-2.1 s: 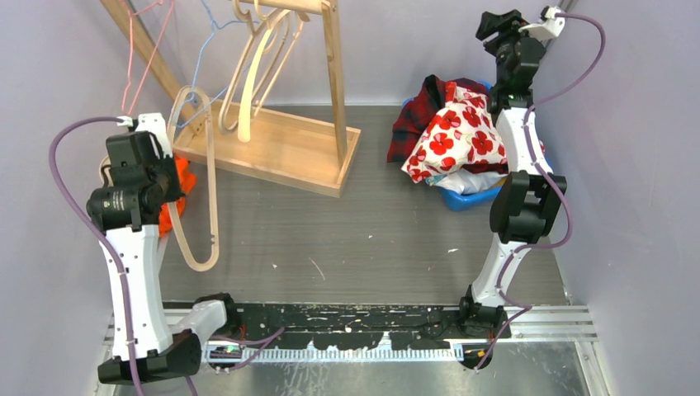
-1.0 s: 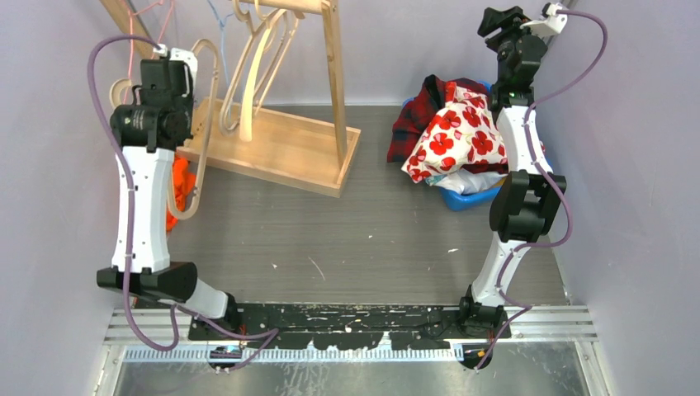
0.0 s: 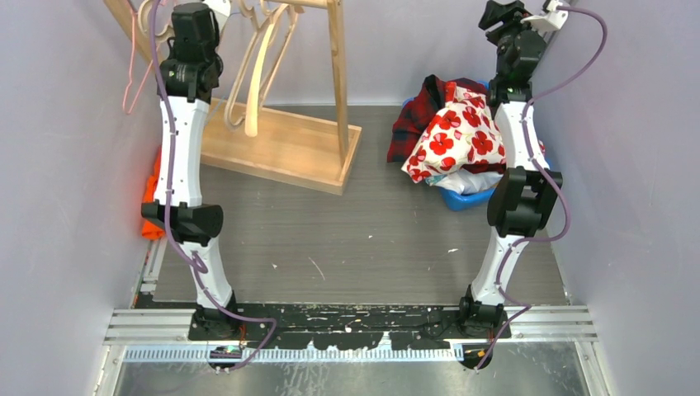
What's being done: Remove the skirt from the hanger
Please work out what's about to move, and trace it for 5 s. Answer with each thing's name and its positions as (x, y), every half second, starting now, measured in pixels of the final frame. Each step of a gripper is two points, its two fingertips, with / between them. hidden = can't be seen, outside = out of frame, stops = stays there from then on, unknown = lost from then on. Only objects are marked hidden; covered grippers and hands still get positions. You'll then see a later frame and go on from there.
beige looped hanger: (186, 55) (187, 52) (188, 50) (189, 53) (190, 60) (190, 91) (198, 131) (214, 178) (226, 195) (236, 198) (250, 206)
wooden clothes rack: (262, 93) (264, 91) (265, 89) (266, 84) stops
robot's left gripper: (179, 50)/(182, 52) (181, 44)/(184, 46) (183, 30)/(186, 32) (194, 24)/(197, 26) (180, 51)/(183, 53) (162, 90)/(165, 91) (185, 146)/(189, 147) (199, 181)/(202, 182) (205, 196)/(208, 198) (220, 196)/(223, 198) (233, 206)/(235, 207)
robot's right gripper: (488, 2)/(504, 12) (479, 2)/(495, 12) (478, 2)/(494, 12) (477, 5)/(493, 15) (471, 14)/(487, 24) (454, 16)/(472, 22) (386, 34)/(405, 32) (341, 82)/(358, 74) (318, 134)/(333, 123) (296, 174)/(310, 159) (292, 174)/(308, 156)

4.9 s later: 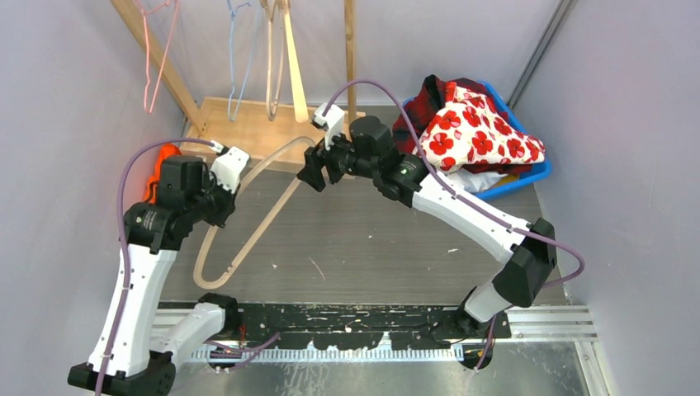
beige looped hanger: (247, 206) (257, 206) (264, 205) (267, 200) (269, 195) (271, 193) (274, 191) (279, 189) (286, 174) (305, 153) (311, 151)
robot's left gripper: (229, 205)/(232, 207) (243, 206)/(246, 208) (250, 204)/(252, 206) (251, 201)/(254, 202) (253, 194)/(255, 196) (251, 195)/(253, 197) (252, 196)/(255, 197) (232, 205)/(249, 215) (247, 206)/(264, 216) (264, 177)/(280, 186) (280, 159)/(291, 168)
robot's right gripper: (298, 175)/(314, 158) (275, 186)/(291, 167) (271, 196)/(289, 179) (262, 182)/(280, 170) (254, 171)/(270, 165) (244, 170)/(259, 165) (244, 162)/(245, 162) (251, 163)/(253, 162) (251, 157)/(252, 156) (273, 129)/(274, 128) (281, 124)/(282, 124)

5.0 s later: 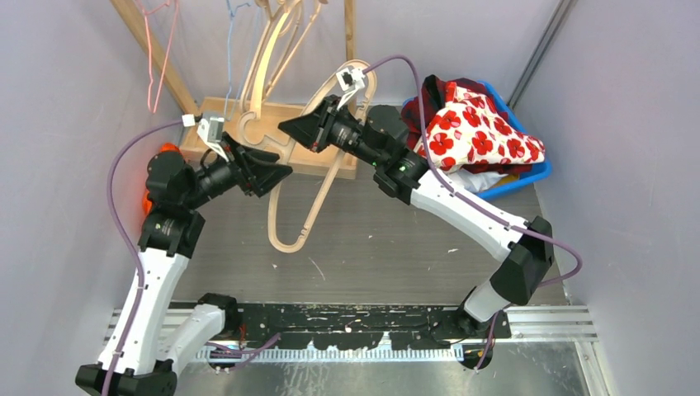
beige looped hanger: (311, 151) (313, 149) (312, 147) (289, 149) (268, 160) (239, 146) (206, 119) (197, 99) (191, 84) (186, 66) (185, 44)
robot's left gripper: (279, 156)/(290, 166) (289, 173)/(295, 181) (294, 184)/(297, 188) (293, 186)/(293, 186) (255, 198)/(255, 198) (199, 221)/(200, 221) (180, 153)/(181, 153) (174, 135)/(174, 135) (165, 141)/(165, 142) (197, 88)/(197, 88) (175, 58)/(175, 58)
robot's right gripper: (280, 125)/(282, 124) (282, 125)/(283, 124) (283, 121)/(285, 120) (284, 129)/(292, 125) (317, 181)/(333, 167) (344, 110)/(369, 100) (373, 87)/(400, 82) (406, 81)/(432, 80) (402, 84)/(426, 82) (459, 55)/(482, 60) (462, 55)/(485, 60)

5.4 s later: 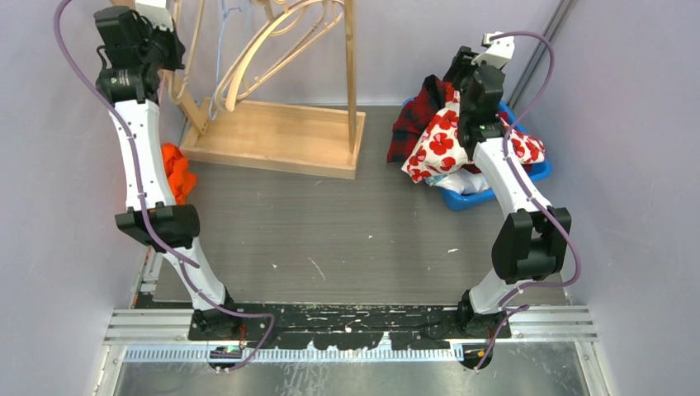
beige looped hanger: (184, 27) (195, 28) (207, 30) (210, 32) (213, 33) (213, 35) (211, 37) (208, 50) (205, 64) (201, 78) (205, 82)
robot's left gripper: (181, 46)/(181, 46) (199, 45)/(199, 45) (212, 54)/(212, 54) (212, 56)/(213, 57) (214, 57)/(214, 57) (211, 60)/(212, 60) (209, 60)/(209, 60) (200, 70)/(200, 70) (199, 116)/(199, 116) stops
robot's right gripper: (456, 58)/(477, 64) (456, 62)/(477, 67) (457, 62)/(478, 67) (455, 61)/(474, 66) (444, 50)/(463, 54) (438, 51)/(457, 54) (437, 51)/(456, 54) (418, 79)/(418, 79) (341, 152)/(341, 152) (330, 148)/(330, 148) (334, 154)/(334, 154)

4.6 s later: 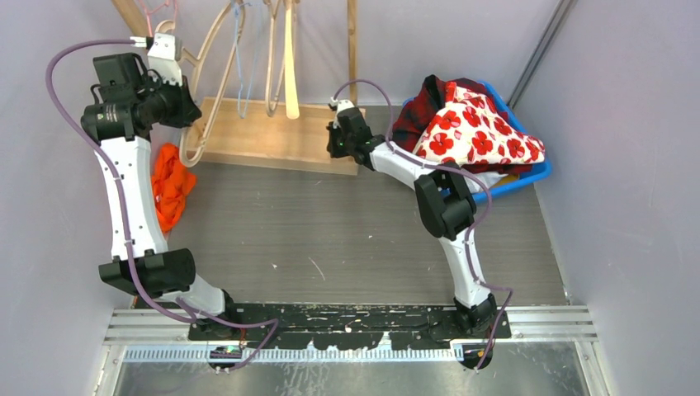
beige looped hanger: (201, 79) (206, 83) (206, 79) (204, 74) (217, 64) (226, 53) (232, 48) (239, 47) (235, 53) (234, 56) (226, 62)
wooden clothes rack: (269, 79) (272, 76) (276, 81) (281, 87) (289, 95) stops
robot's left gripper: (198, 112)/(198, 112) (201, 115)/(202, 115) (202, 117)/(202, 117) (201, 111)/(201, 111) (210, 99)/(210, 99) (223, 79)/(224, 79) (233, 69)/(233, 69) (234, 60)/(247, 63) (197, 61)/(233, 71) (183, 91)/(225, 104) (198, 164)/(237, 176)
robot's right gripper: (330, 148)/(330, 148) (334, 153)/(334, 153) (335, 151)/(335, 151) (353, 167)/(353, 167) (365, 180)/(365, 180) (362, 201)/(362, 201) (368, 162)/(372, 161) (377, 152)/(387, 148) (368, 150)/(394, 140) (358, 145)/(393, 132) (350, 138)/(384, 126)

